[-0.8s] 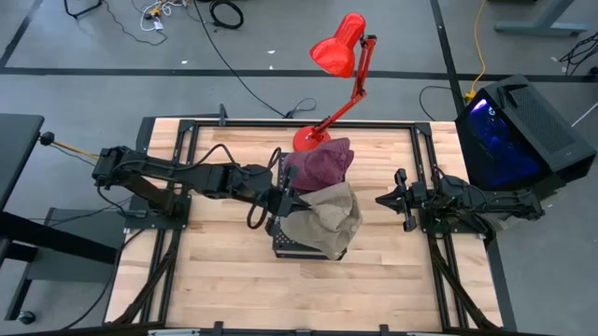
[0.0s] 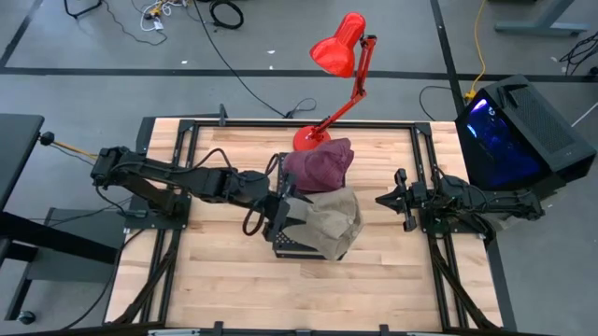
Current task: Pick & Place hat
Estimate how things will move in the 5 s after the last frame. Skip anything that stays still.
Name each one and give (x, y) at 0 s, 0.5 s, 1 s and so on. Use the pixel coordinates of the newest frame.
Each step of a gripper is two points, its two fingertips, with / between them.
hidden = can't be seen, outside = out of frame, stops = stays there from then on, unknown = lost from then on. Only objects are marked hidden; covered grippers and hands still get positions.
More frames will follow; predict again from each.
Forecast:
robot's left gripper: (312, 203)/(306, 221) (308, 193)/(301, 216) (290, 186)/(285, 207) (272, 181)/(272, 186) (258, 189)/(258, 190) (249, 198)/(249, 199) (249, 204)/(249, 205) (246, 206)/(246, 206) (243, 205)/(243, 205) (238, 203)/(238, 203) (237, 203)/(237, 204)

